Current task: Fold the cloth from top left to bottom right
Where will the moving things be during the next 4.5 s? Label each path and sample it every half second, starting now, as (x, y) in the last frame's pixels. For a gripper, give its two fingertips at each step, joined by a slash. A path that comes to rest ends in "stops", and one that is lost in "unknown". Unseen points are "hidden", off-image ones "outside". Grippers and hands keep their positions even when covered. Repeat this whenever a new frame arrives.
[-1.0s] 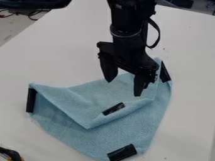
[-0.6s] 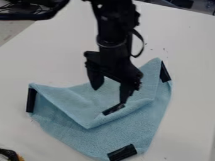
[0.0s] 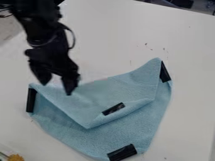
light blue cloth with black tape: (106, 110) (106, 110) (106, 110) (106, 110) (105, 109) (106, 108) (117, 108) (122, 109) stops
black robot gripper: (44, 85)/(69, 95) (13, 90)/(36, 98) (4, 99)/(24, 107) (13, 106)/(31, 112) (20, 102)/(28, 105) (28, 91)/(34, 95) (64, 79)/(70, 83) (105, 82)/(111, 86) (115, 80)/(129, 87) (117, 75)/(140, 88)

